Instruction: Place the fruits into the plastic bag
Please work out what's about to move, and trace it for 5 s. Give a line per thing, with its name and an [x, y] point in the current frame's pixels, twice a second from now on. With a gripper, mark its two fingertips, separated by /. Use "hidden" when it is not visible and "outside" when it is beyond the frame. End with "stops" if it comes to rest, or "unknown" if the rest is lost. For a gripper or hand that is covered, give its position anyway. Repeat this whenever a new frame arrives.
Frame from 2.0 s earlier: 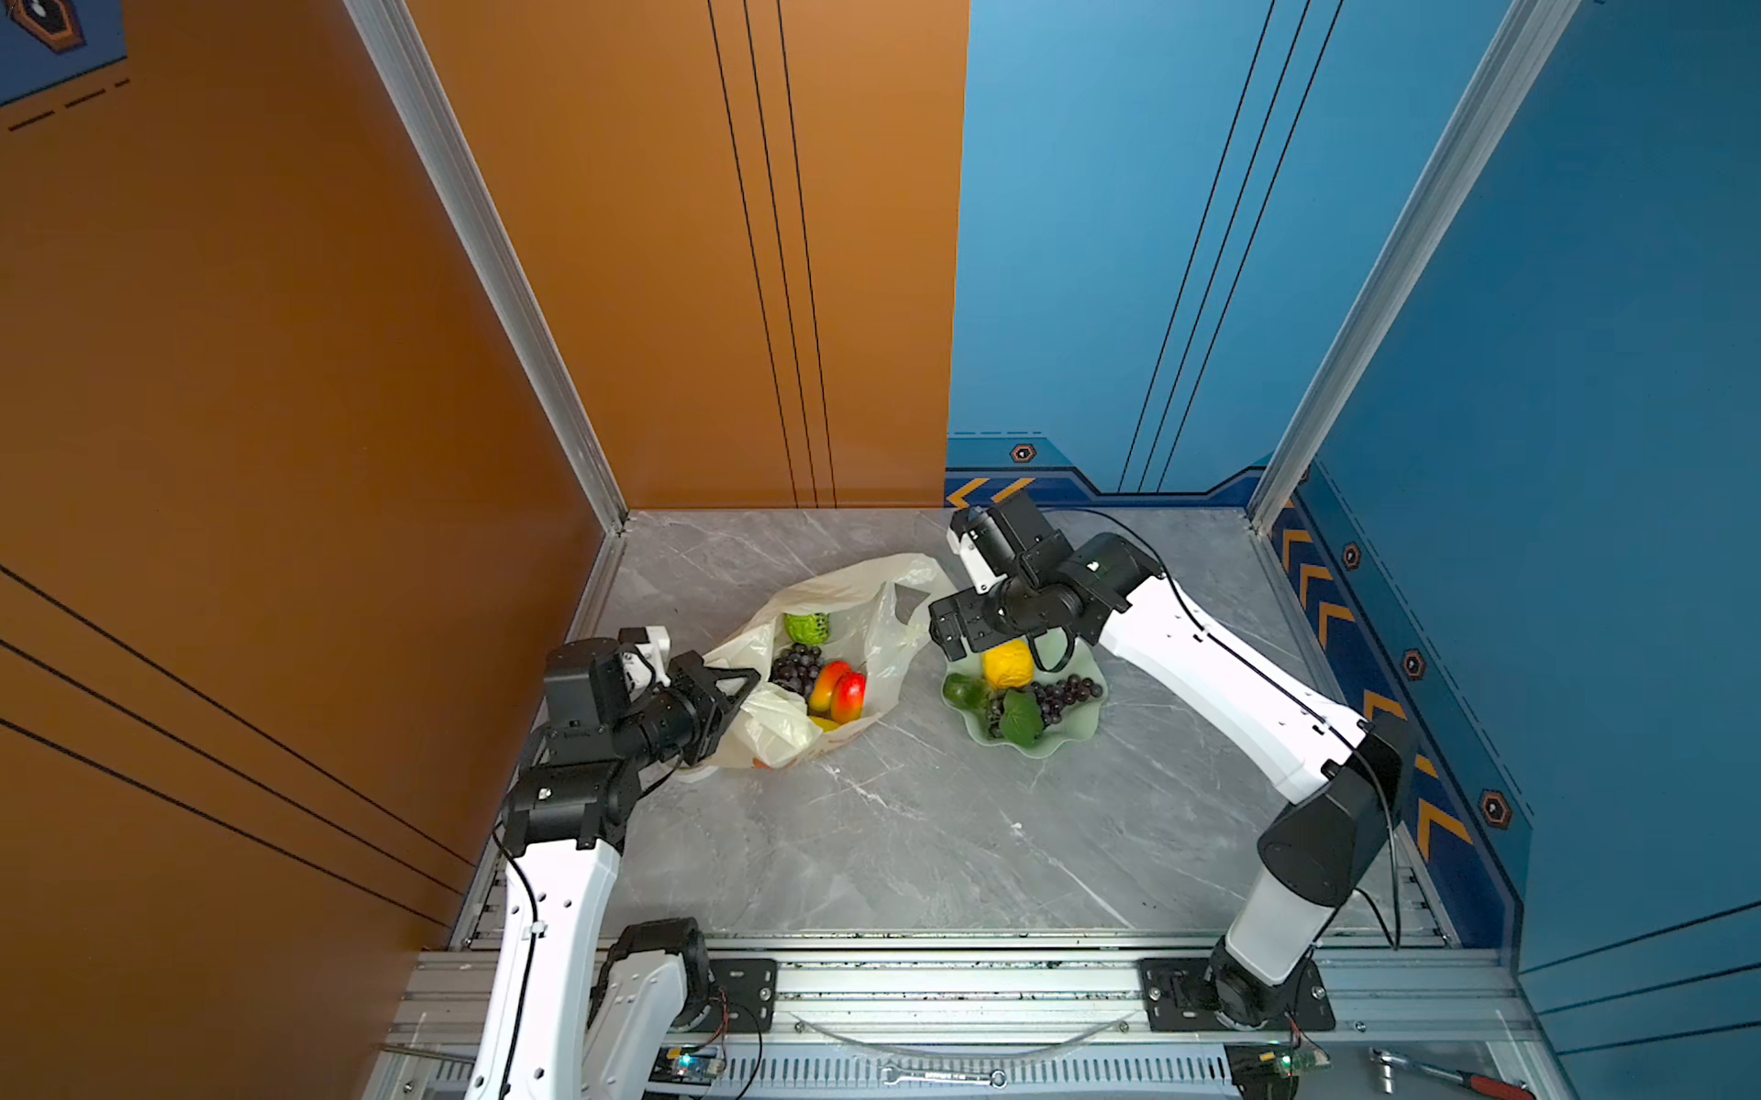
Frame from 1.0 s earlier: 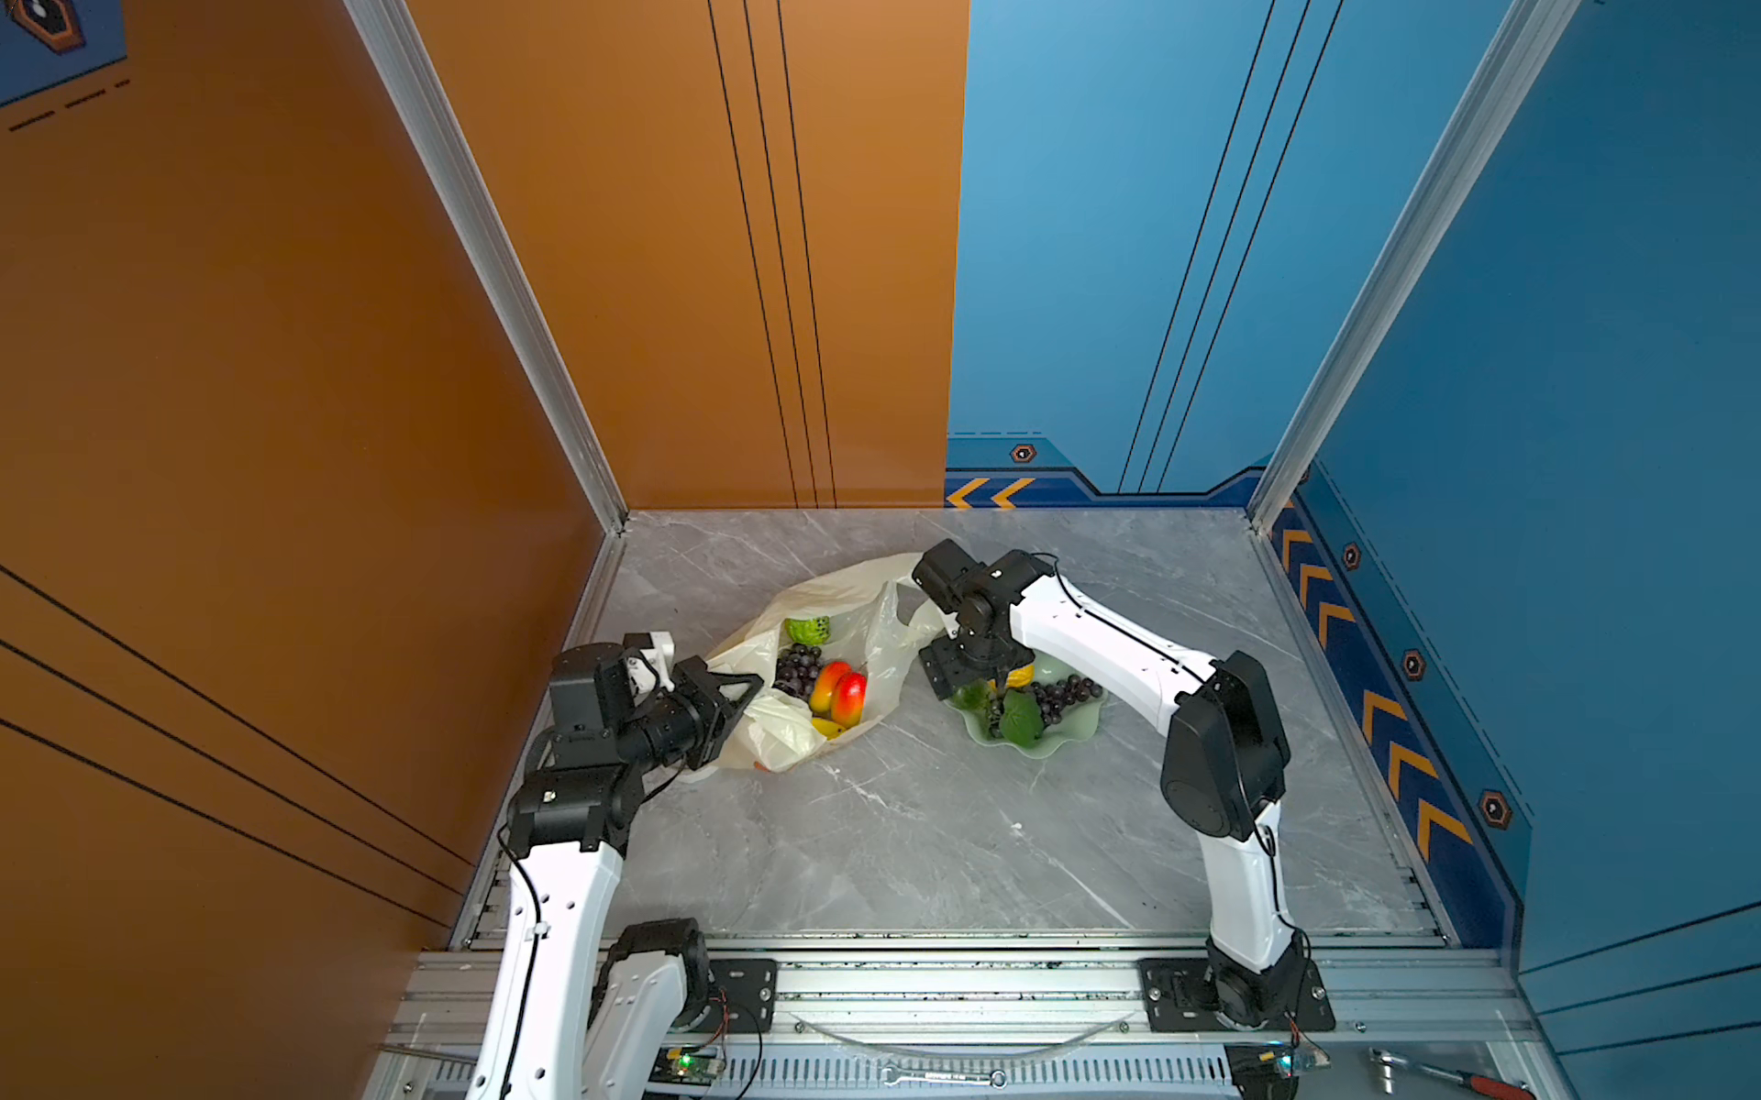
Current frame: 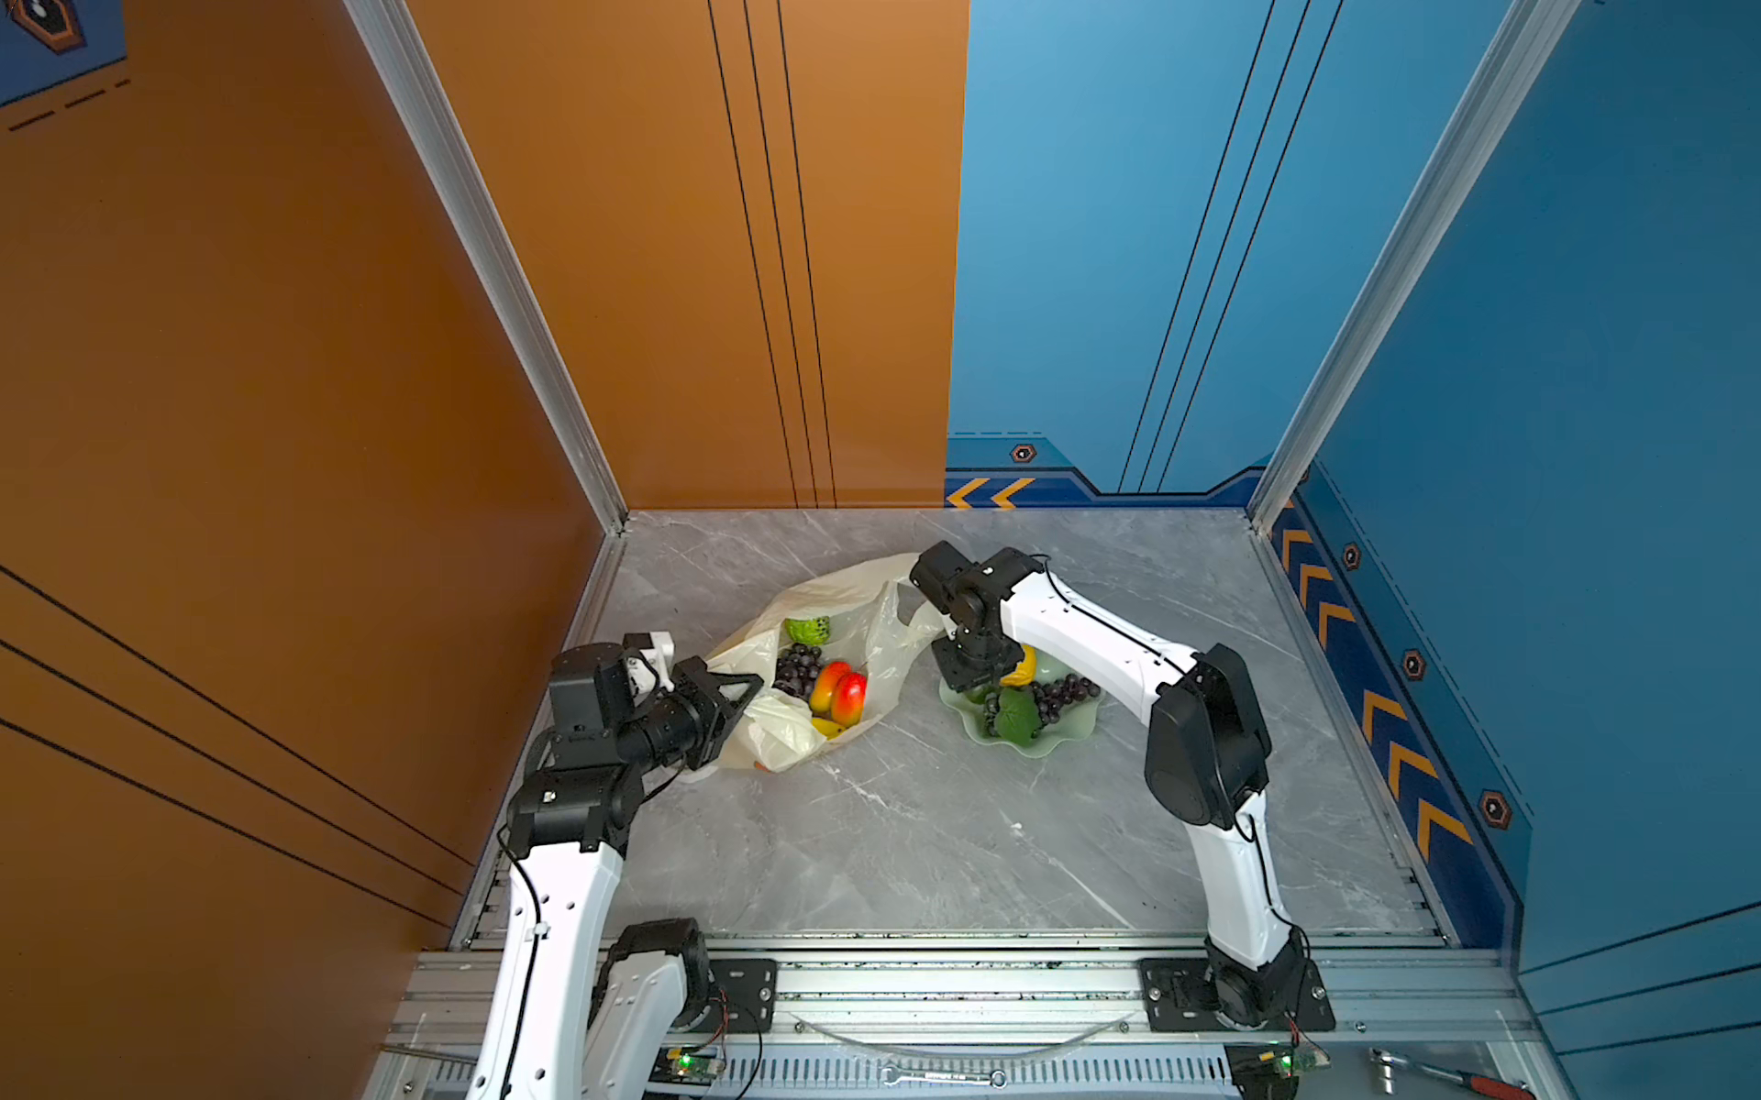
green and orange papaya: [982, 693] [992, 658] [1005, 606] [985, 561] [932, 590] [879, 618] [839, 649] [853, 688] [837, 690] [801, 665] [790, 663]
right gripper: [963, 690]/[996, 690] [979, 652]/[1008, 653] [999, 593]/[1021, 606] [991, 542]/[1002, 569] [940, 569]/[952, 596] [889, 597]/[902, 622] [850, 626]/[863, 650] [860, 664]/[874, 685] [836, 670]/[849, 692] [790, 654]/[801, 682] [779, 657]/[784, 688]

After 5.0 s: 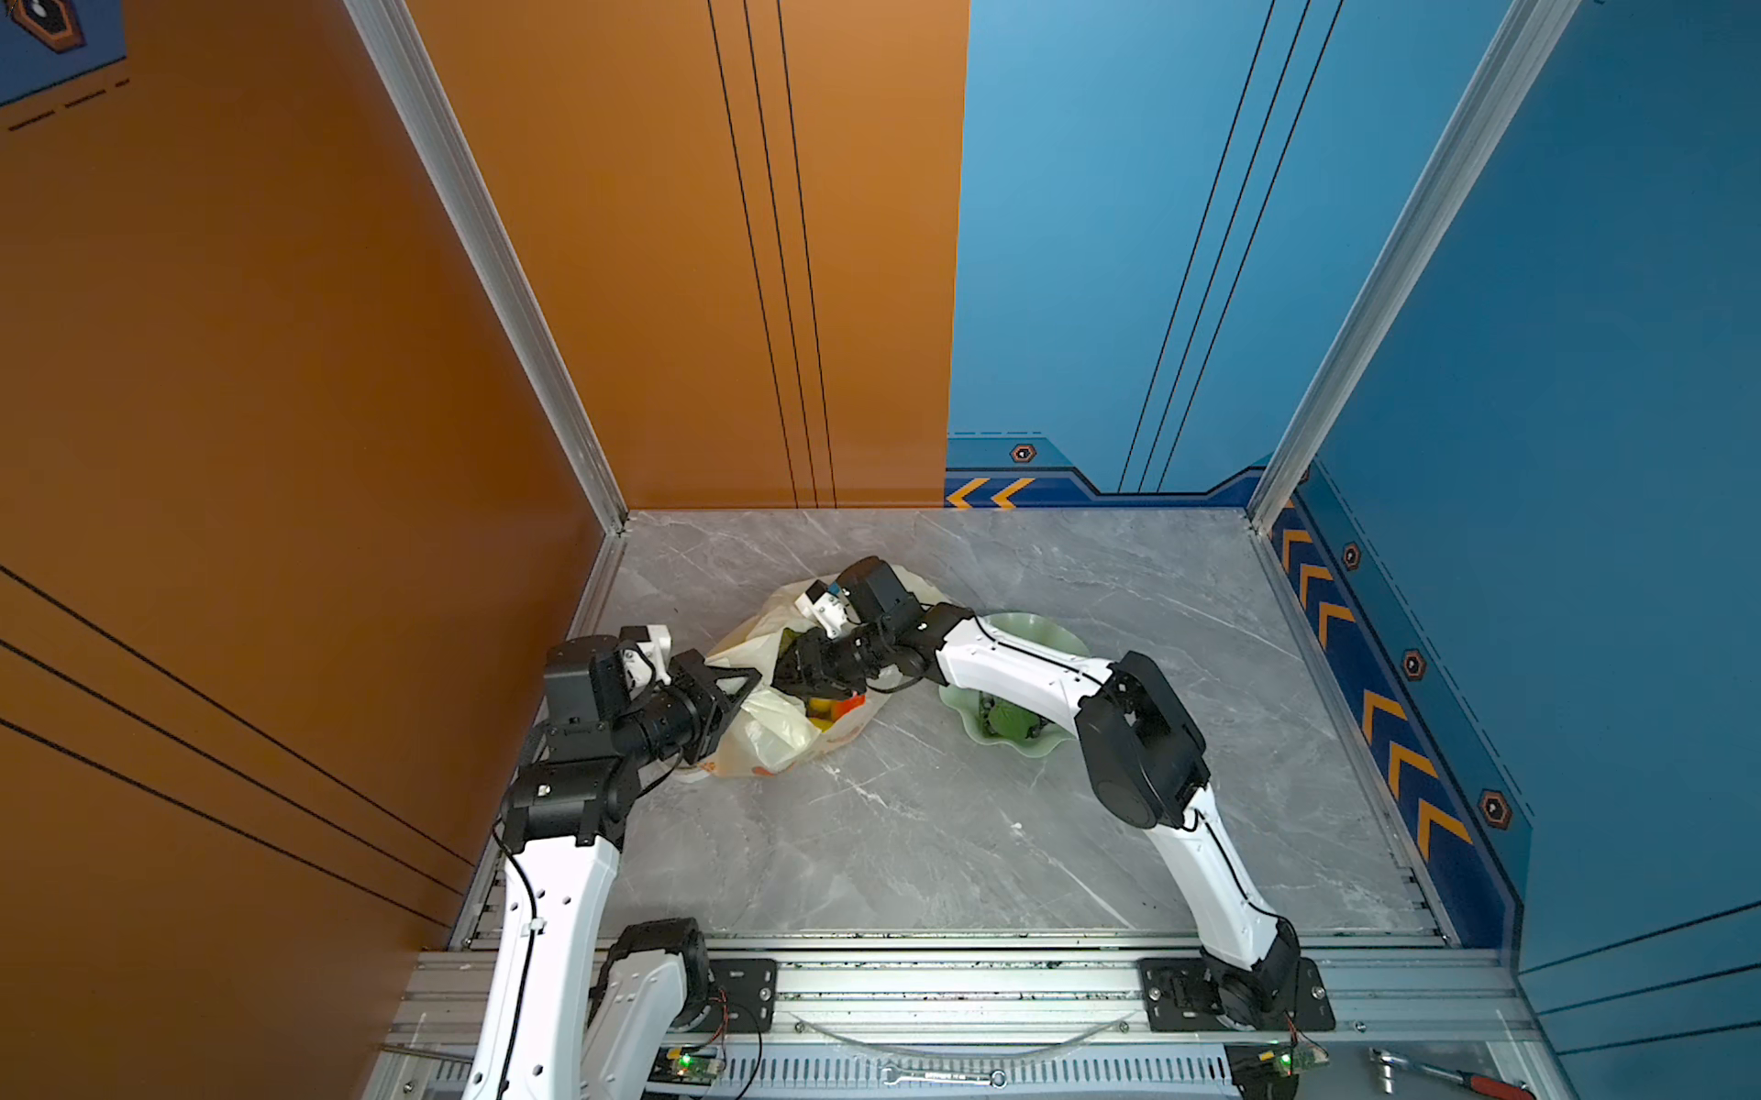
left gripper: [760, 668]/[757, 676] [760, 668]/[757, 676] [757, 668]/[754, 676] [757, 668]/[754, 676] [757, 673]/[754, 681] [757, 688]/[754, 696] [757, 701]/[754, 710] stops
right gripper: [779, 657]/[784, 687] [779, 649]/[773, 693] [779, 646]/[773, 693] [853, 608]/[861, 621] [977, 608]/[994, 626] [1007, 629]/[1031, 640] [998, 646]/[1039, 648] [990, 655]/[1040, 653] [986, 659]/[1040, 654] [983, 664]/[1040, 658] [983, 673]/[1039, 668]

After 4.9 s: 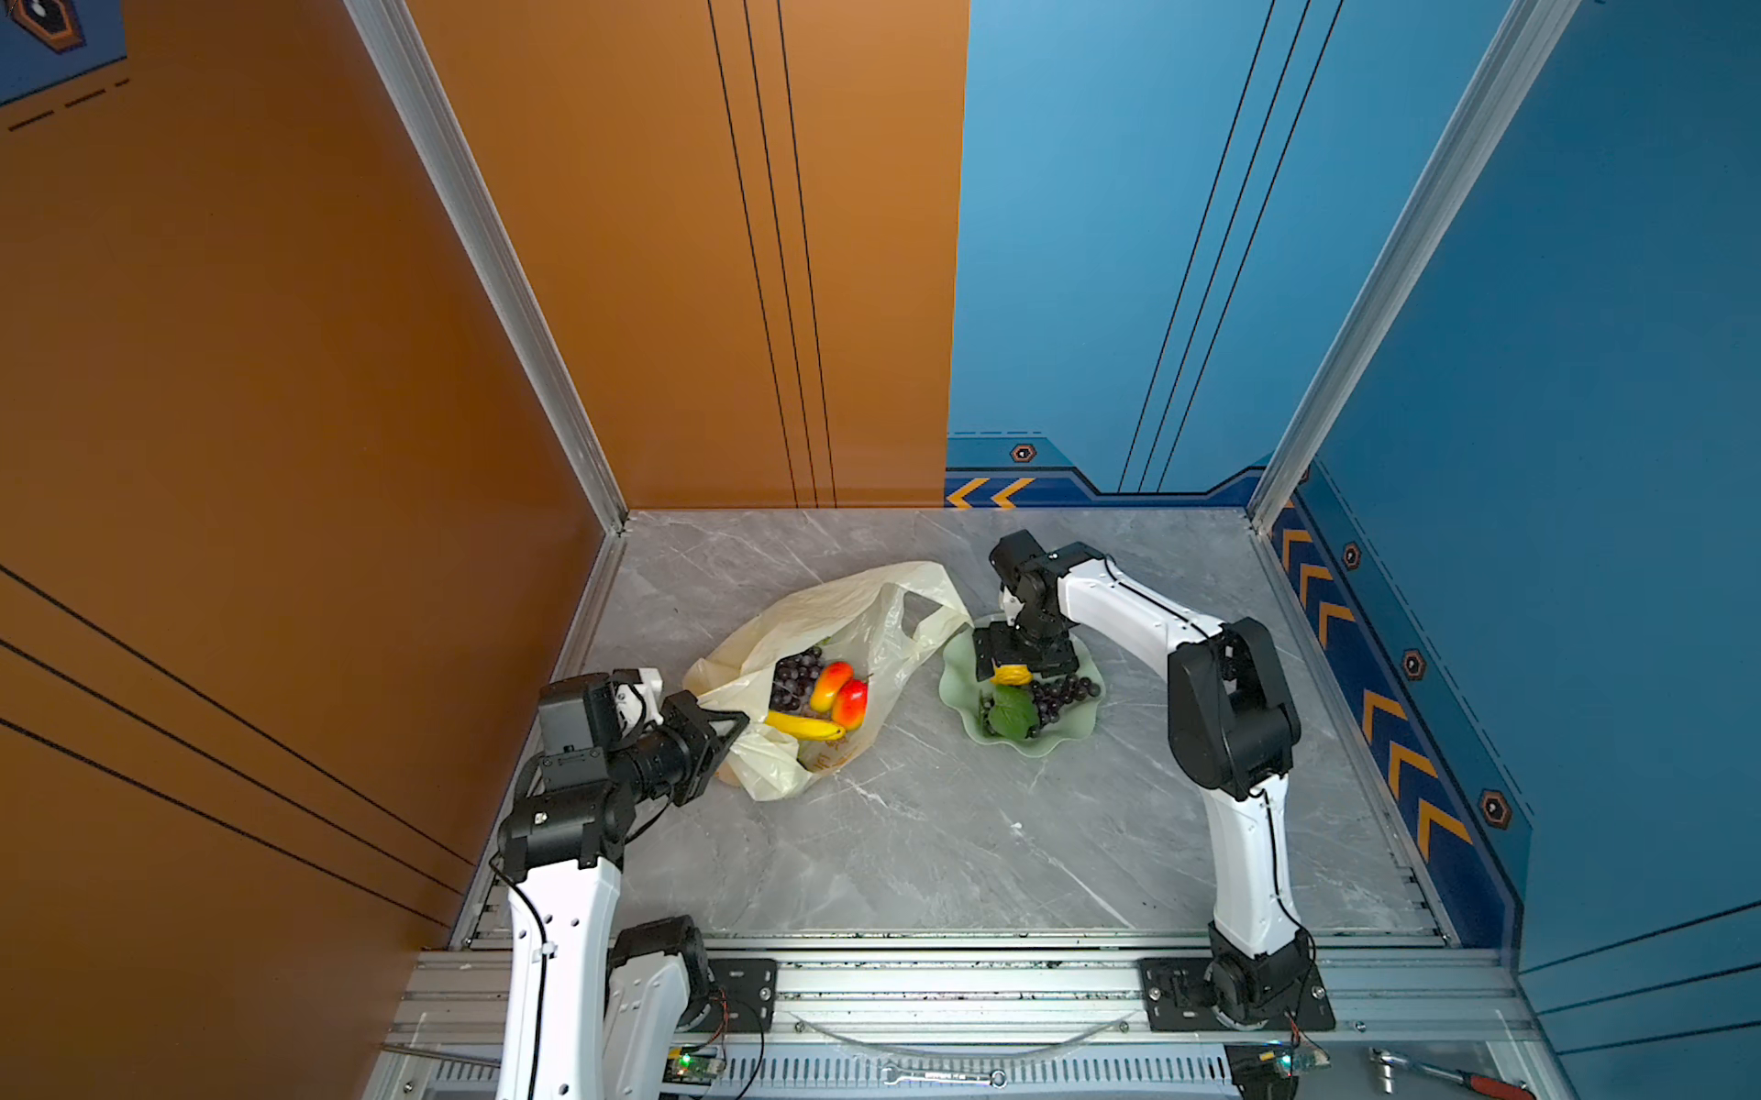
yellow bell pepper: [1007, 660] [1010, 660] [1010, 654] [1015, 637] [997, 628] [894, 645] [820, 679] [795, 654] [787, 641] stops
right gripper: [982, 674]/[1040, 668] [988, 671]/[1035, 665] [985, 660]/[1032, 657] [990, 639]/[1035, 642] [973, 627]/[1014, 635] [874, 640]/[898, 659] [795, 679]/[817, 693] [770, 649]/[792, 665] [773, 630]/[798, 654] [796, 638]/[820, 662] [818, 645]/[841, 670]

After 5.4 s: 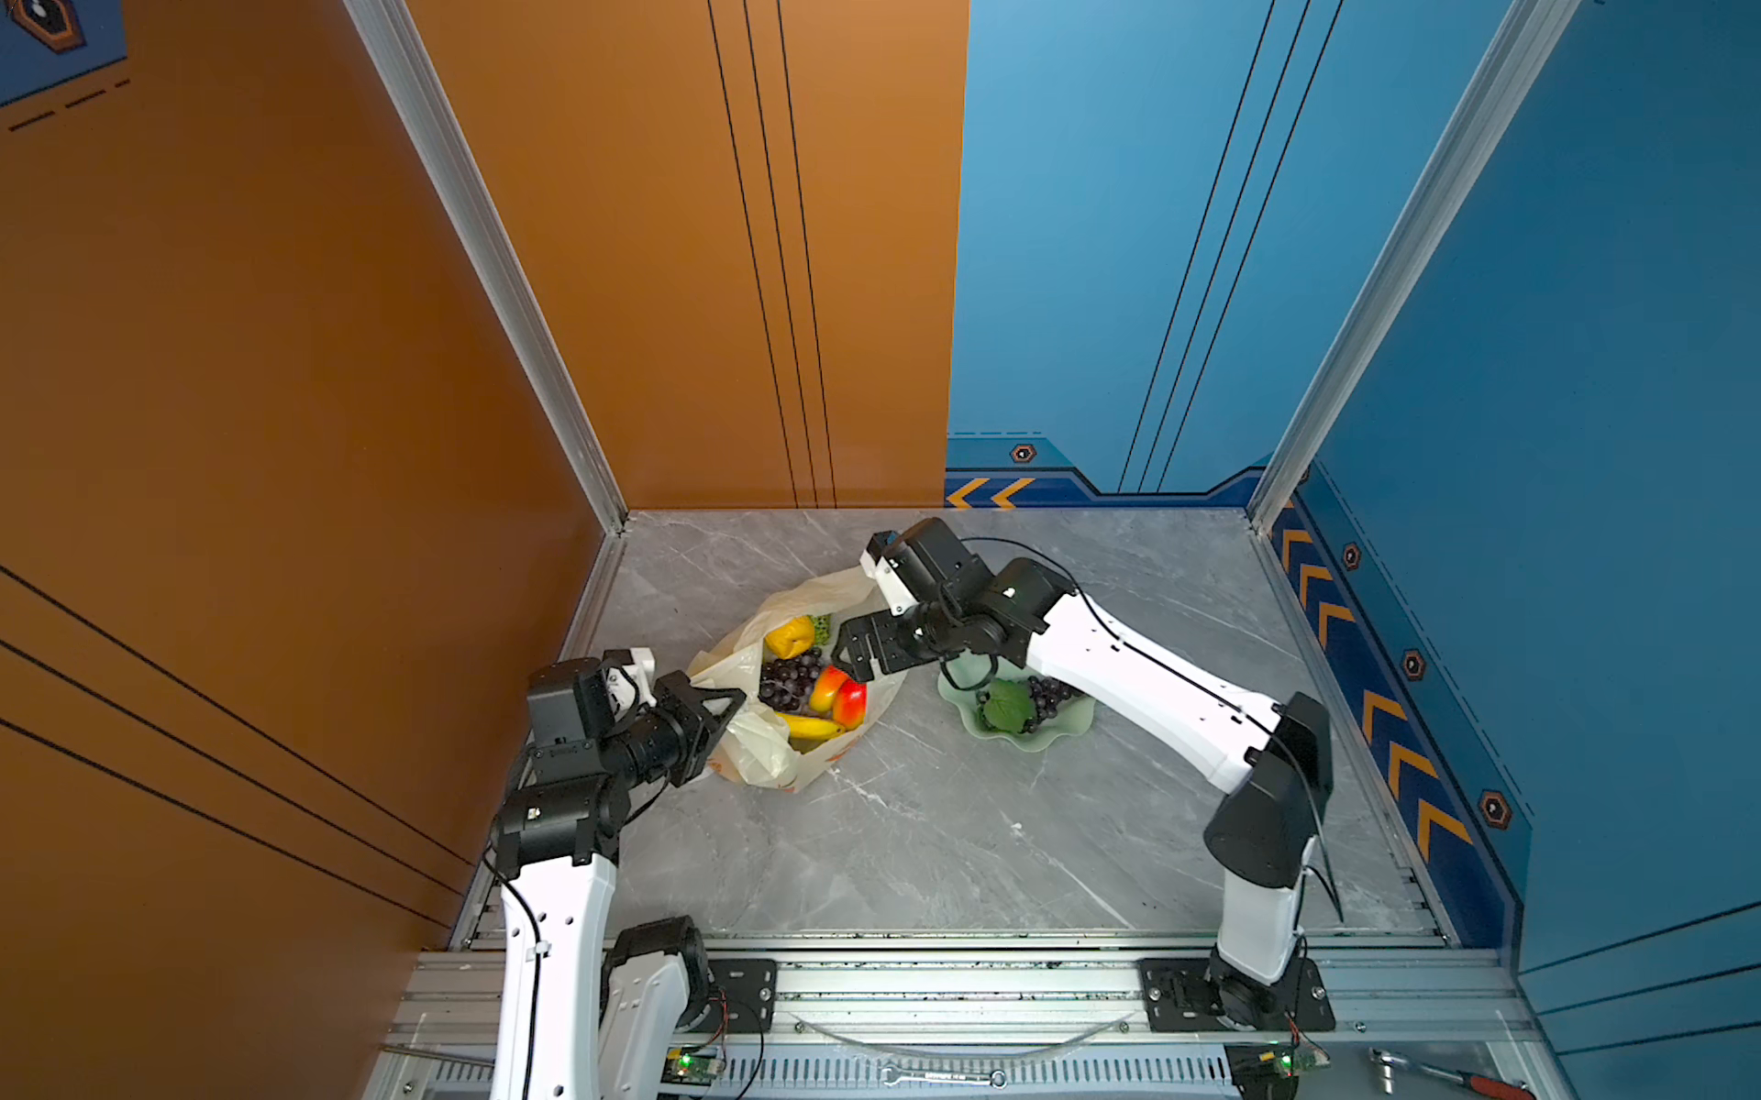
right gripper: [836, 652]/[858, 676] [974, 668]/[1001, 685] [1008, 690]/[1038, 717] [1032, 713]/[1066, 745] [1017, 733]/[1057, 749] [991, 714]/[1035, 731] [991, 712]/[1035, 729] [989, 702]/[1028, 719] [989, 683]/[1017, 697] [992, 670]/[1011, 684] [1006, 652]/[1020, 664]

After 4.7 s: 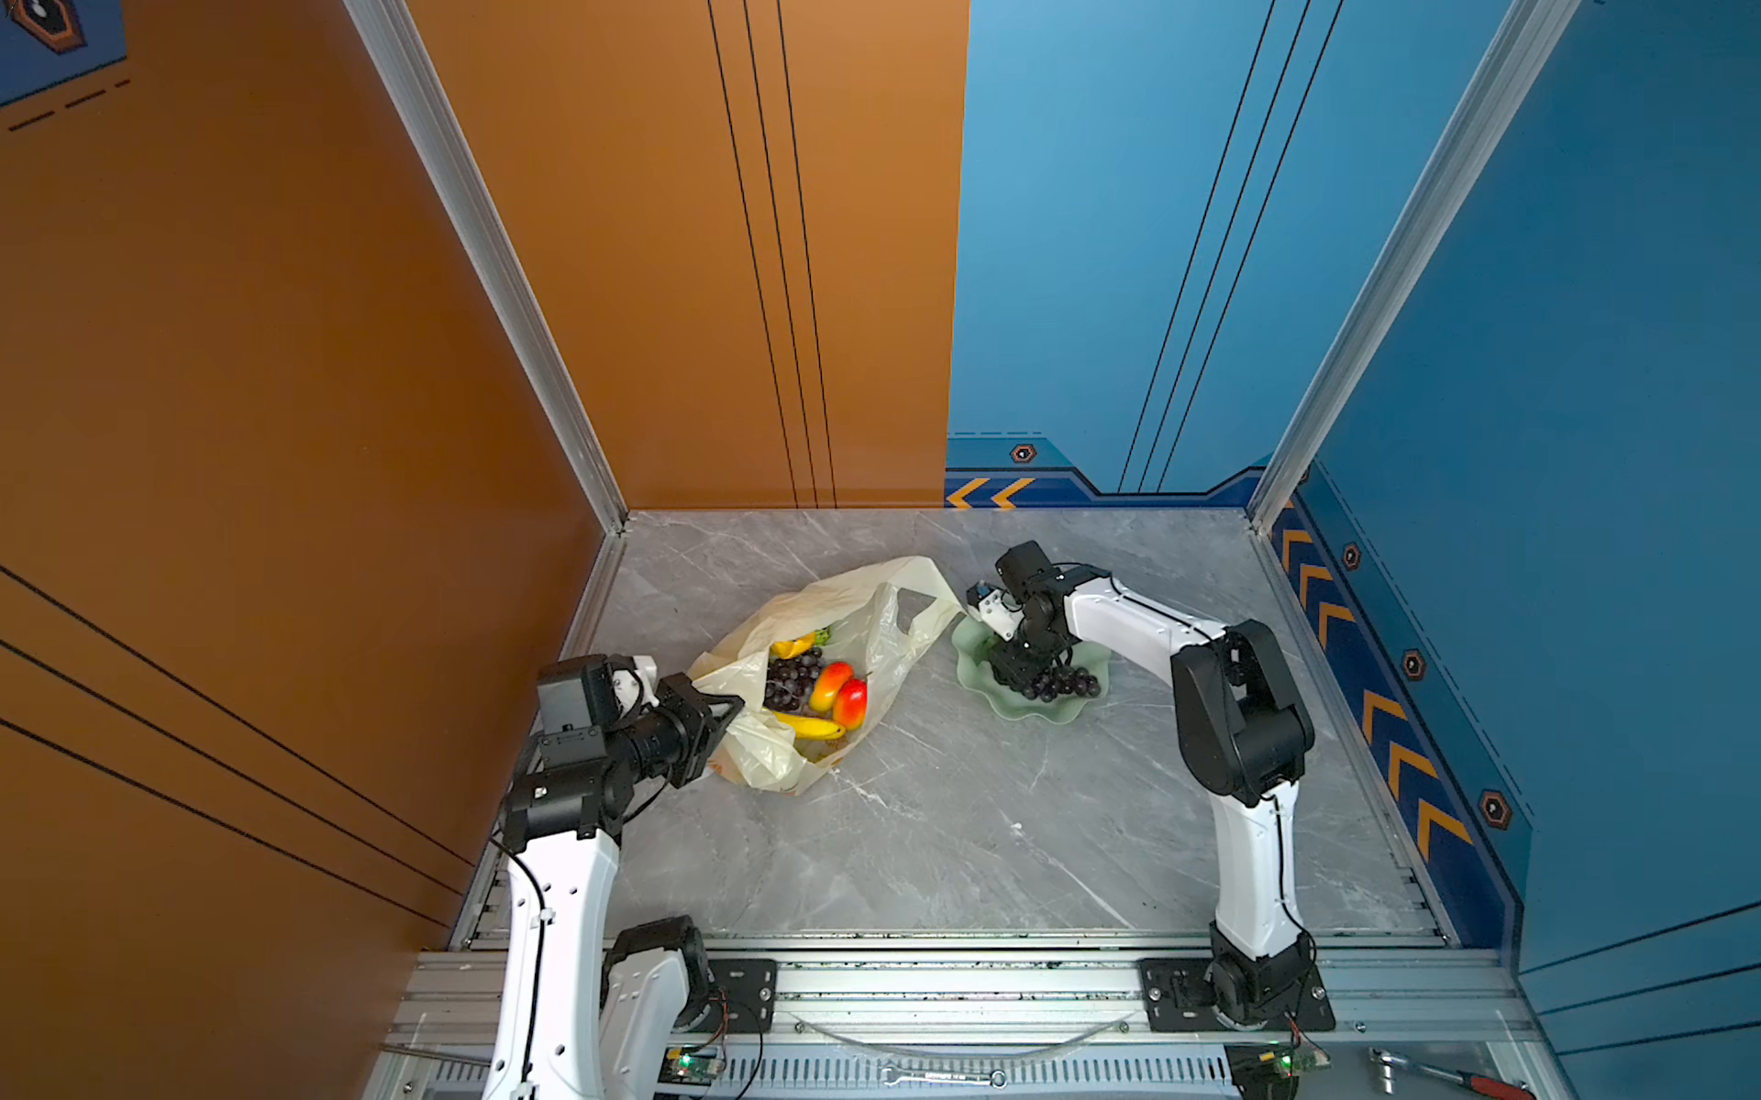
purple grape bunch with green leaf: [1043, 674] [1045, 664] [1046, 655] [1045, 642] [1045, 612] [1042, 592] [984, 583] [925, 574] [872, 577] [838, 605] [822, 646]
left gripper: [743, 696]/[740, 704] [743, 696]/[740, 704] [743, 697]/[740, 705] [743, 699]/[740, 707] [743, 701]/[741, 709] [746, 701]/[743, 709] [748, 700]/[745, 708] [750, 699]/[747, 707] [751, 696]/[748, 704] [749, 682]/[746, 690] [746, 653]/[743, 661]
right gripper: [993, 668]/[1010, 682] [1015, 641]/[1027, 653] [1030, 624]/[1039, 635] [1039, 610]/[1047, 621] [1048, 580]/[1054, 594] [1047, 556]/[1053, 570] [987, 544]/[992, 558] [926, 532]/[932, 545] [872, 533]/[878, 547] [838, 563]/[843, 577] [820, 604]/[825, 618]

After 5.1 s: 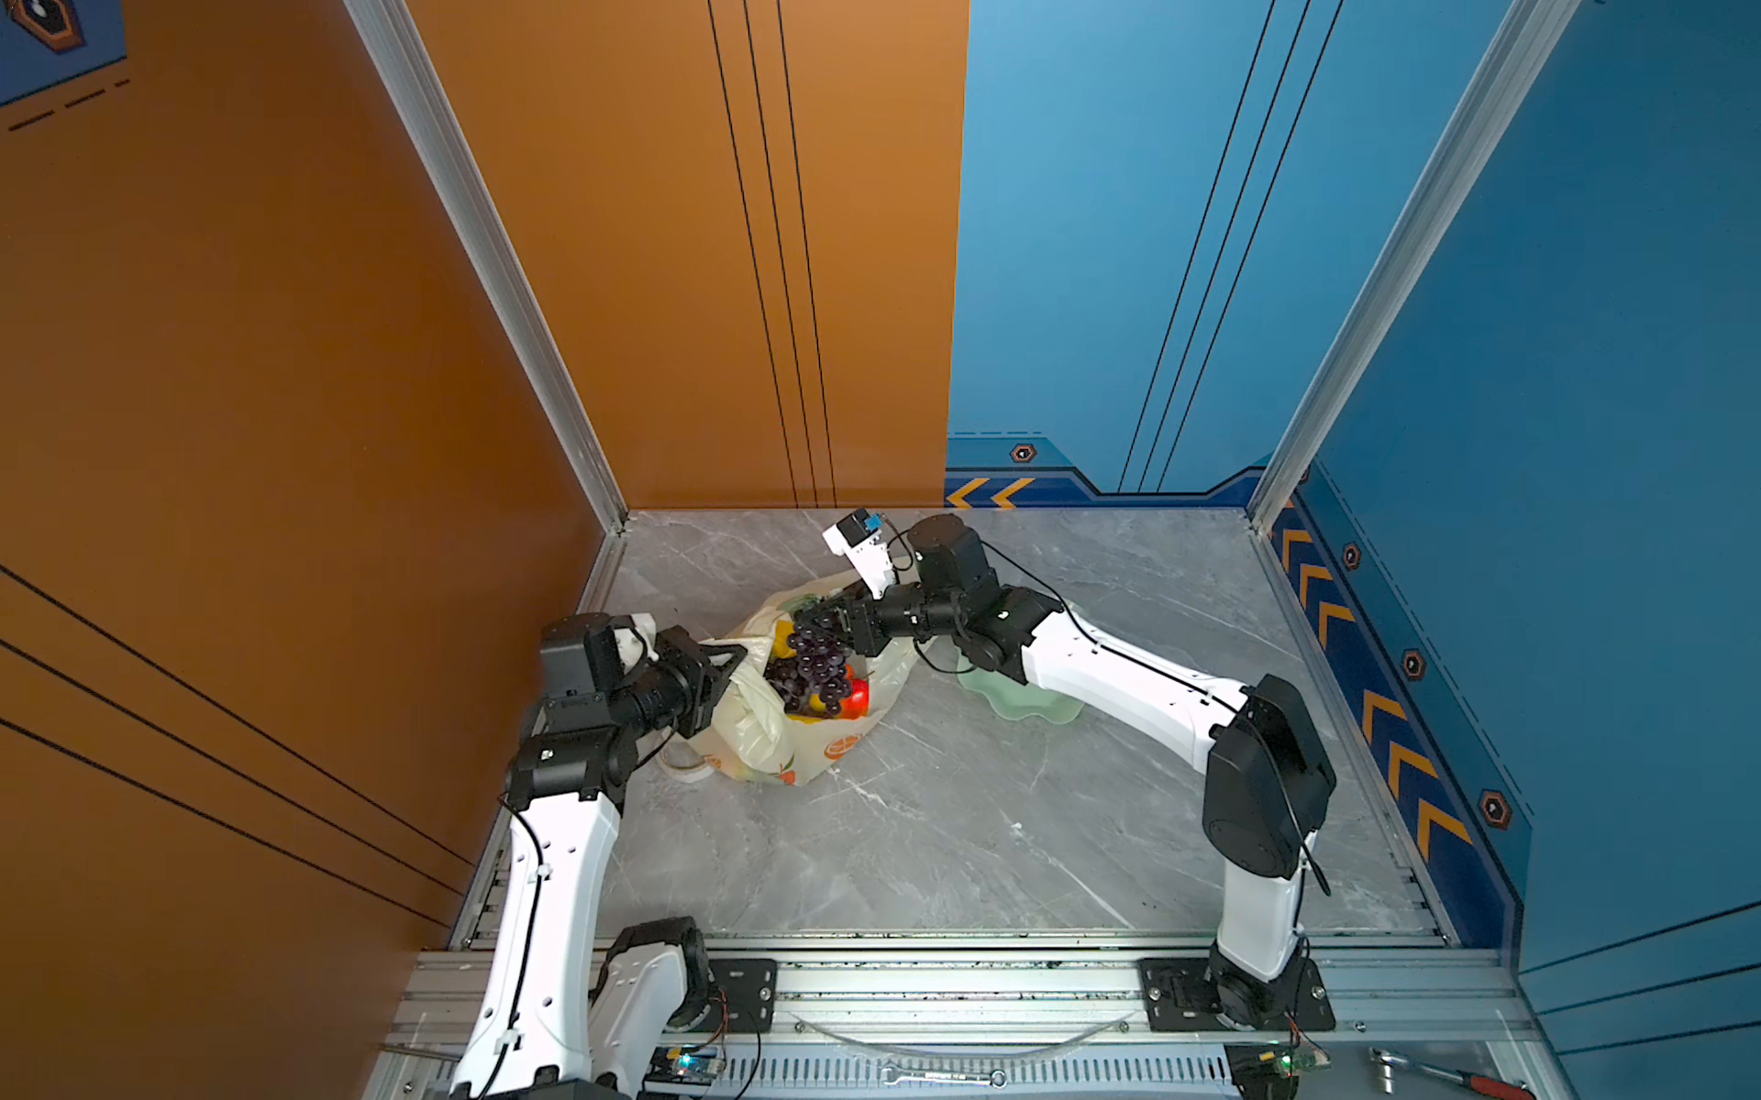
red-orange fruit: [853, 698] hidden hidden hidden [883, 690] stops
right gripper: [817, 613]/[823, 627] [806, 637]/[812, 650] [795, 660]/[801, 674] [791, 665]/[798, 678] [801, 646]/[817, 676] [801, 643]/[820, 679] [798, 624]/[823, 652] [877, 612]/[902, 635] [956, 599]/[980, 619] [945, 615]/[968, 630] [919, 632]/[941, 643]

